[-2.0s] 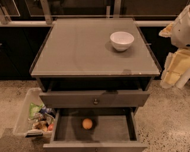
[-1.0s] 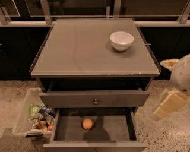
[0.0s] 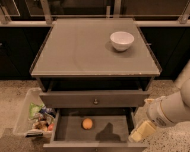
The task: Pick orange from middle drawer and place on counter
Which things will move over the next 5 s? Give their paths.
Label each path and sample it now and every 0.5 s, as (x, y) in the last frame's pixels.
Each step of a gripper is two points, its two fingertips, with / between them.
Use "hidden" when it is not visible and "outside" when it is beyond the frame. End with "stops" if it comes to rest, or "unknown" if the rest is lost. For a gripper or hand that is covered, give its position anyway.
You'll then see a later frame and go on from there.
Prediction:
robot gripper: (130, 139)/(145, 101) (128, 142)/(146, 104) (118, 150)/(134, 115) (110, 151)/(124, 119) (109, 151)/(123, 119) (105, 149)/(120, 119) (96, 145)/(112, 118) (93, 143)/(108, 116) (90, 142)/(105, 114) (88, 141)/(102, 113) (83, 140)/(97, 110)

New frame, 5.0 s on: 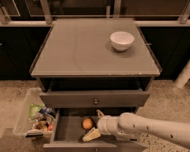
orange: (87, 124) (87, 124) (87, 124) (87, 124) (87, 124) (87, 124) (87, 124) (87, 124) (87, 124) (87, 123) (92, 123)
robot gripper: (83, 140)/(97, 110) (82, 138)/(95, 110) (81, 138)/(95, 110) (81, 137)/(95, 110) (81, 137)/(95, 111) (80, 136)/(94, 111) (79, 136)/(94, 111) (81, 130)/(90, 115) (82, 128)/(88, 117) (82, 128)/(88, 116) (86, 127)/(93, 116)

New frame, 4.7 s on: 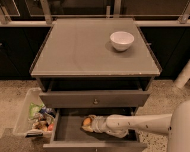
orange: (88, 123) (94, 123) (104, 122) (114, 118) (121, 110) (121, 110) (124, 105) (127, 97) (125, 87) (123, 77) (123, 71)
robot gripper: (82, 127)/(89, 116) (88, 127)/(95, 116) (98, 126)/(105, 115) (108, 122)/(115, 111) (114, 115)/(121, 102) (114, 115)/(120, 102) (118, 111)/(124, 96) (120, 103)/(126, 86) (118, 94)/(123, 77) (116, 85)/(121, 67) (116, 79)/(120, 61)

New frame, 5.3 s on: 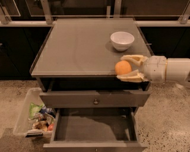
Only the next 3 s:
orange: (123, 69) (125, 59) (125, 55) stops
robot gripper: (117, 77)/(121, 58) (119, 67)/(122, 50) (120, 62)/(122, 46) (120, 62)/(123, 47) (120, 63)/(123, 48) stops

